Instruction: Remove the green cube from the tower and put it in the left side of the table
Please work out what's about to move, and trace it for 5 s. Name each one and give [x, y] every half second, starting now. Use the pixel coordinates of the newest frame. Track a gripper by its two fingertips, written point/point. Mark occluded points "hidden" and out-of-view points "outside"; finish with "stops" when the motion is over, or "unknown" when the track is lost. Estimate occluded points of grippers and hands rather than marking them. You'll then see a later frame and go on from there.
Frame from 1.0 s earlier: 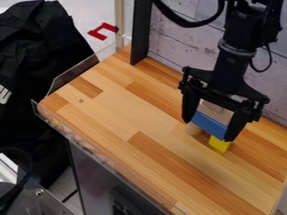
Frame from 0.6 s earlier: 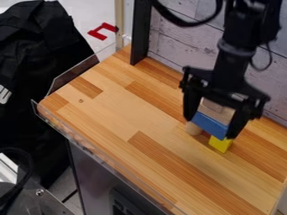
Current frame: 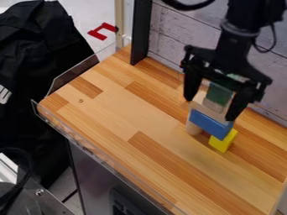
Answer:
green cube: [222, 89] [222, 89] [222, 89] [219, 89] [218, 88] [191, 86] [164, 83] [142, 82] [142, 88] [141, 91] [141, 91]
black robot gripper: [188, 101]/[230, 120] [200, 87]/[240, 106] [195, 88]/[233, 105] [200, 91]/[229, 102] [201, 92]/[229, 103] [175, 88]/[200, 99] [149, 85]/[172, 95] [128, 83]/[149, 92] [130, 88]/[149, 97] [127, 93]/[147, 102] [122, 87]/[150, 98]

